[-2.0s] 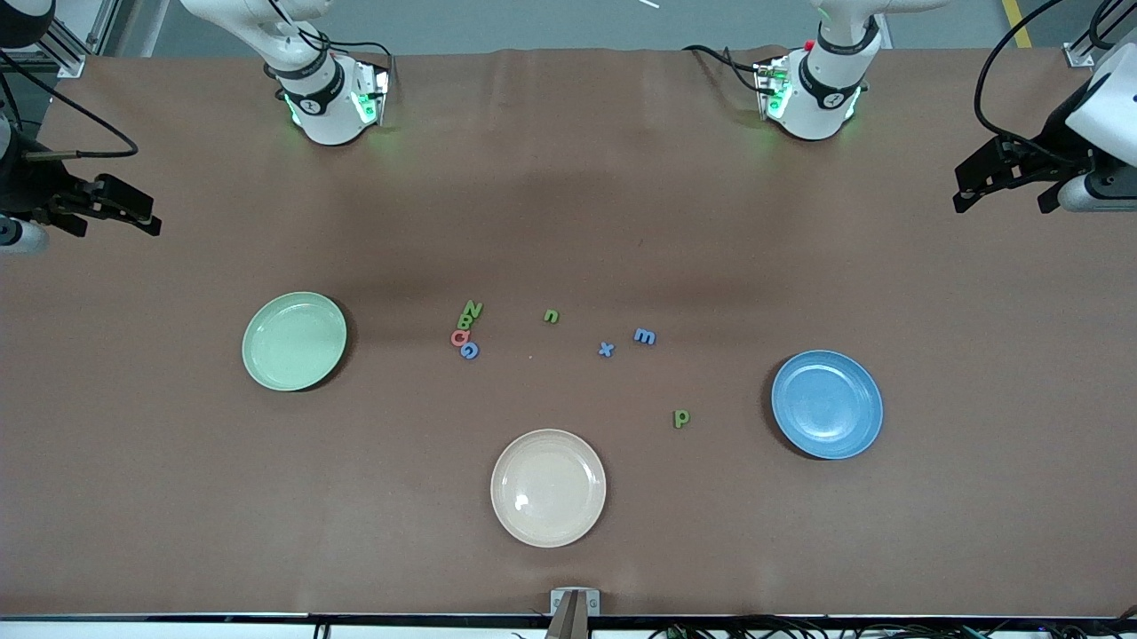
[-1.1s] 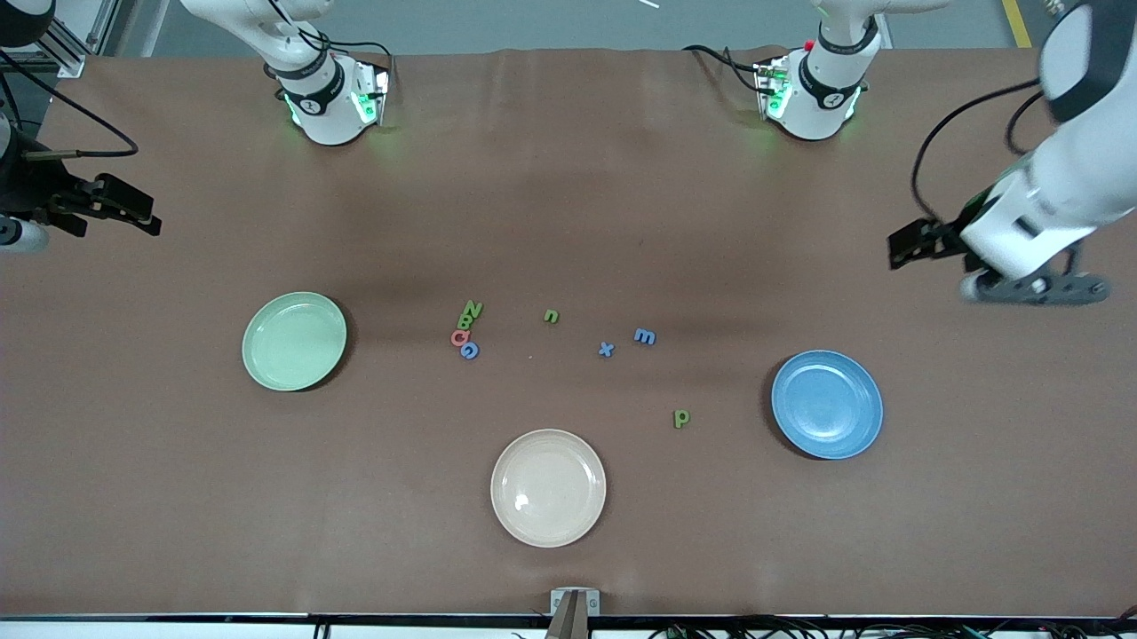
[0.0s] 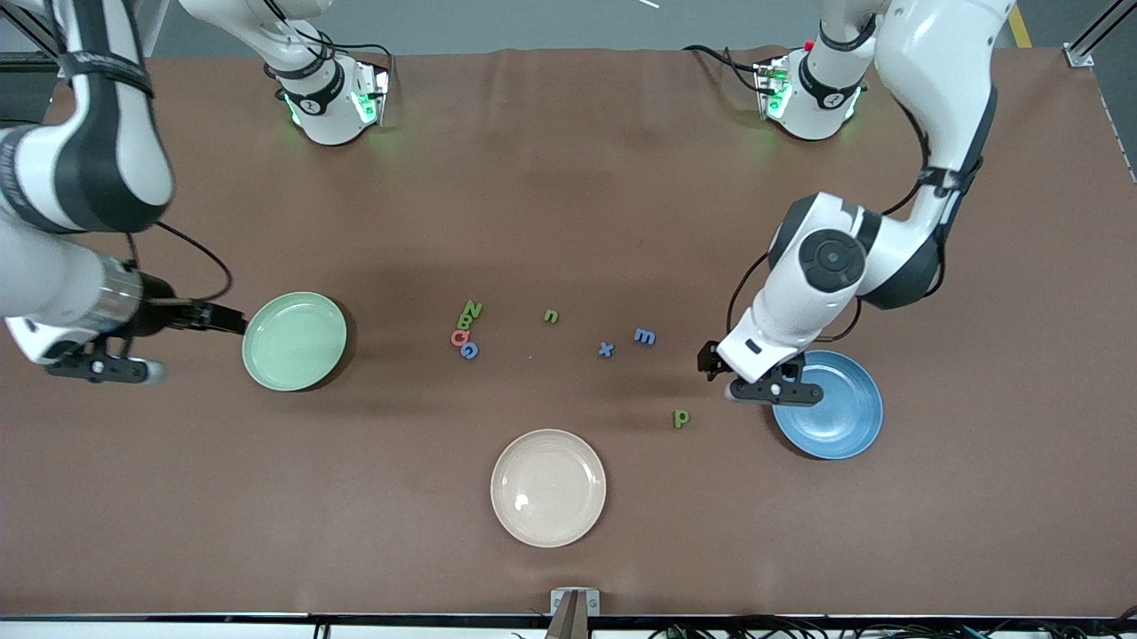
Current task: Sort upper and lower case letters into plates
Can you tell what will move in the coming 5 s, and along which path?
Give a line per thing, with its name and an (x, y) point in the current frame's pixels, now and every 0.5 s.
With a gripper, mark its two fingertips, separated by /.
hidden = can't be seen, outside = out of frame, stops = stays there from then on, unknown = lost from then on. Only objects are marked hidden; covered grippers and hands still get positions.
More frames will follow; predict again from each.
robot's left gripper: (712, 375)/(762, 377) (682, 401)/(725, 403) (673, 413)/(710, 414) (670, 419)/(702, 420) (674, 420)/(702, 420) (682, 421)/(695, 421) (713, 438)/(727, 438) (791, 442)/(806, 443) (828, 423)/(842, 423) (831, 420)/(853, 420) (814, 418)/(853, 417)
robot's right gripper: (187, 324)/(243, 328) (354, 369)/(405, 373) (415, 381)/(461, 381) (428, 367)/(471, 369) (455, 352)/(497, 355) (460, 351)/(491, 353) (459, 352)/(475, 353) (386, 345)/(404, 348) (296, 321)/(313, 322) (284, 321)/(301, 322) (288, 317)/(305, 318)

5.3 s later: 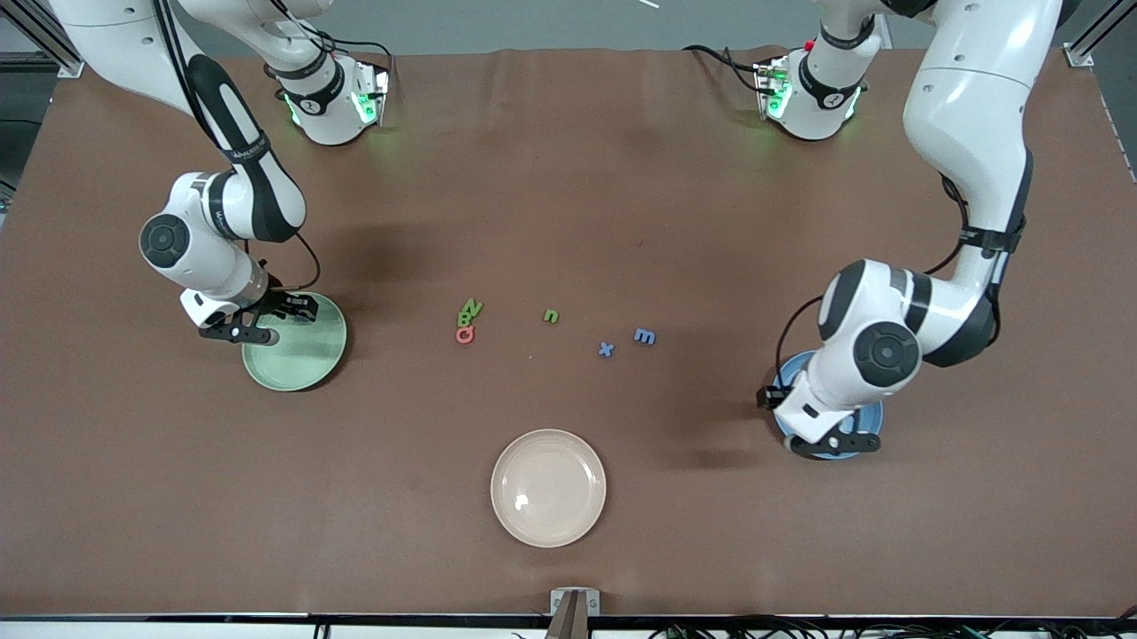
robot's left gripper: (771, 402)/(815, 400) (716, 376)/(764, 367) (661, 357)/(698, 332) (639, 343)/(662, 311) (639, 342)/(658, 312) (638, 343)/(655, 317) (641, 340)/(654, 321) (647, 340)/(654, 330) (693, 371)/(702, 362) (779, 387)/(790, 379) (814, 386)/(826, 379)
robot's right gripper: (285, 315)/(312, 317) (276, 318)/(320, 322) (370, 323)/(414, 331) (433, 340)/(475, 350) (444, 342)/(483, 349) (450, 340)/(481, 345) (456, 339)/(477, 343) (446, 339)/(462, 342) (350, 353)/(368, 355) (304, 344)/(321, 344) (297, 333)/(314, 332)

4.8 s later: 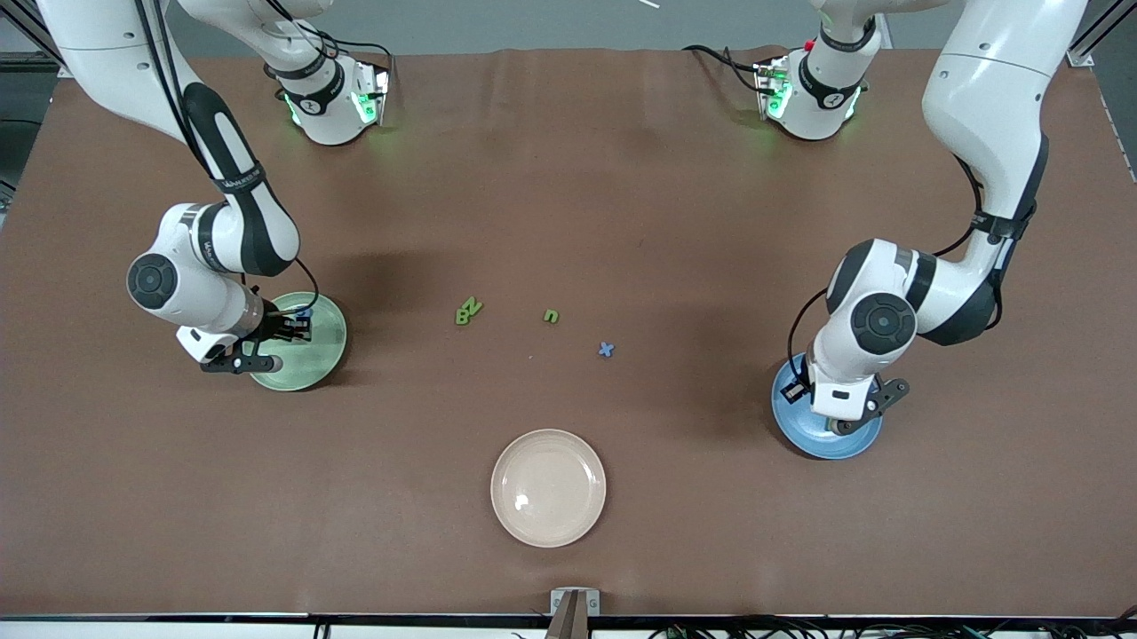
robot's left gripper: (799, 386)/(810, 378) (832, 385)/(844, 378) (842, 391)/(854, 384) (842, 398)/(870, 382) (771, 400)/(810, 374) (678, 374)/(711, 343) (622, 356)/(649, 323) (604, 360)/(623, 328) (603, 358)/(617, 332) (605, 350)/(611, 339) (640, 378)/(647, 367)
robot's right gripper: (291, 338)/(308, 337) (307, 332)/(324, 330) (303, 337)/(346, 333) (369, 330)/(413, 335) (413, 330)/(454, 341) (436, 323)/(477, 334) (439, 318)/(479, 328) (448, 316)/(477, 323) (456, 318)/(471, 321) (404, 333)/(418, 336) (291, 343)/(306, 343)

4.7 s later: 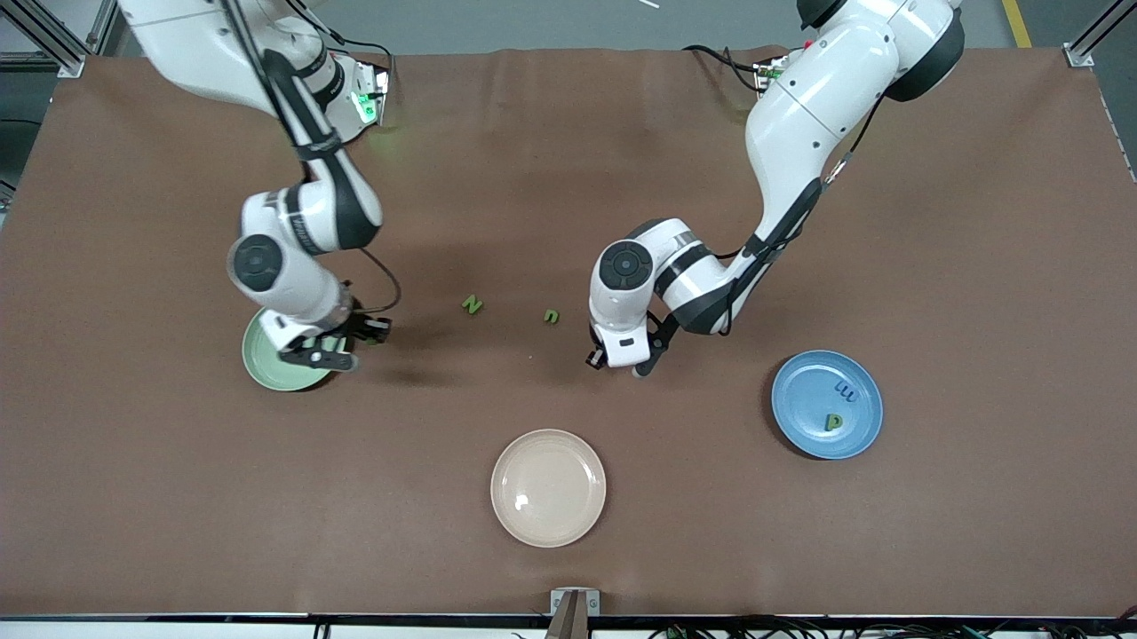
robot's left gripper: (606, 355)/(613, 345) (667, 388)/(675, 377) (760, 392)/(771, 383) (818, 387)/(830, 380) (802, 389)/(827, 376) (718, 379)/(757, 354) (632, 353)/(666, 322) (587, 339)/(613, 308) (562, 338)/(580, 309) (550, 334)/(564, 308) (545, 325)/(557, 301)
robot's right gripper: (363, 337)/(378, 338) (265, 343)/(280, 342) (263, 343)/(277, 342) (264, 346)/(284, 344) (276, 343)/(319, 343) (372, 318)/(415, 331) (432, 295)/(467, 321) (452, 293)/(482, 317) (465, 298)/(488, 315) stops

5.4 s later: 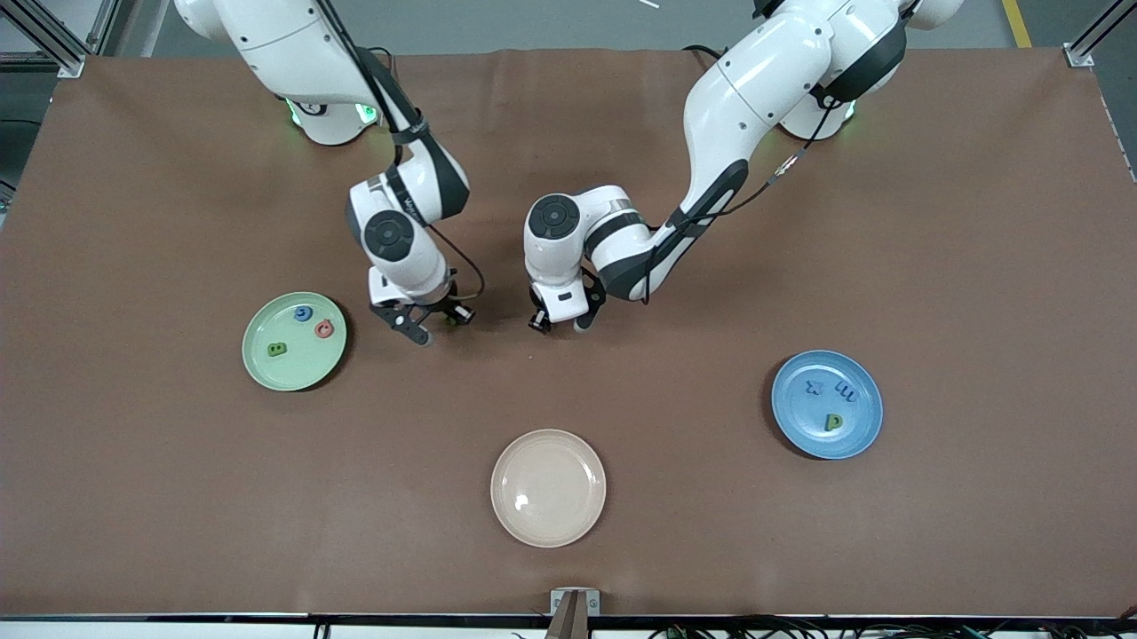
robot's left gripper: (546, 325)/(557, 303) (549, 321)/(555, 311) (583, 360)/(589, 348) (651, 391)/(659, 380) (712, 405)/(724, 395) (771, 404)/(784, 396) (808, 400)/(820, 393) (814, 415)/(827, 408) (804, 423)/(839, 406) (813, 429)/(861, 407) (854, 405)/(916, 391)
robot's right gripper: (447, 311)/(459, 319) (355, 336)/(369, 343) (273, 353)/(287, 356) (281, 353)/(295, 357) (279, 352)/(301, 357) (264, 352)/(305, 362) (228, 345)/(275, 353) (182, 318)/(235, 325) (172, 317)/(226, 323) (168, 318)/(223, 325) (154, 320)/(210, 326)

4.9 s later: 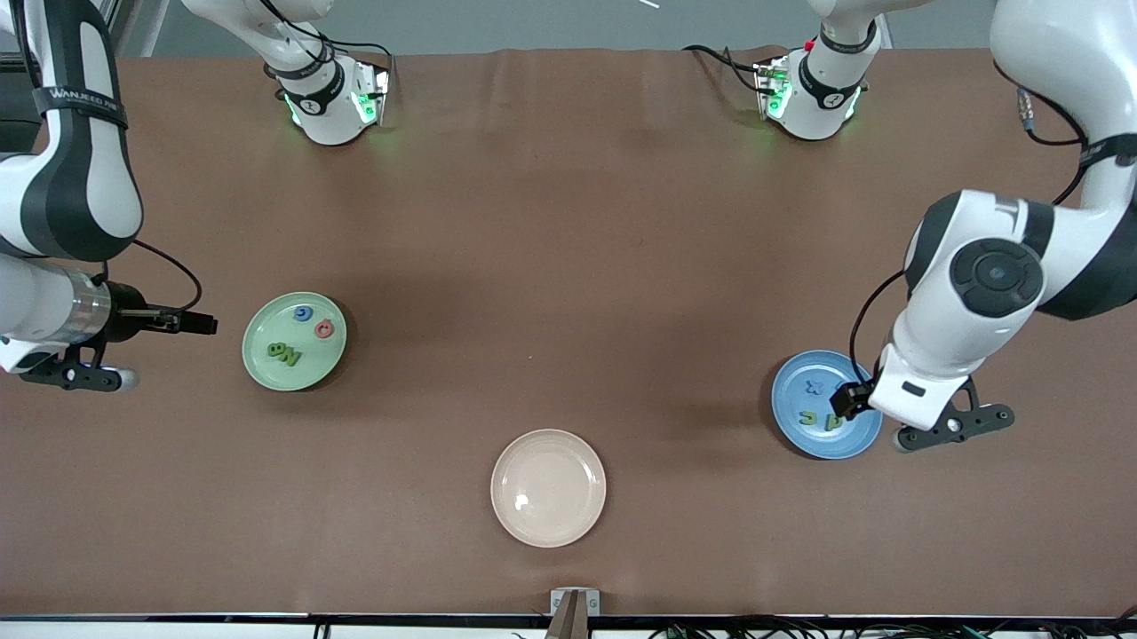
robot's left gripper: (848, 414)/(908, 398) (895, 349)/(968, 341) (941, 277)/(1019, 274) (958, 219)/(1034, 220) (956, 215)/(1032, 216) (940, 214)/(1016, 216) (936, 213)/(1012, 216) (939, 213)/(1015, 215) (942, 211)/(1018, 213) stops
robot's right gripper: (158, 320)/(213, 327) (128, 317)/(187, 322) (100, 312)/(164, 317) (117, 304)/(179, 308) (104, 278)/(168, 281) (95, 256)/(160, 259) (72, 216)/(141, 219) stops

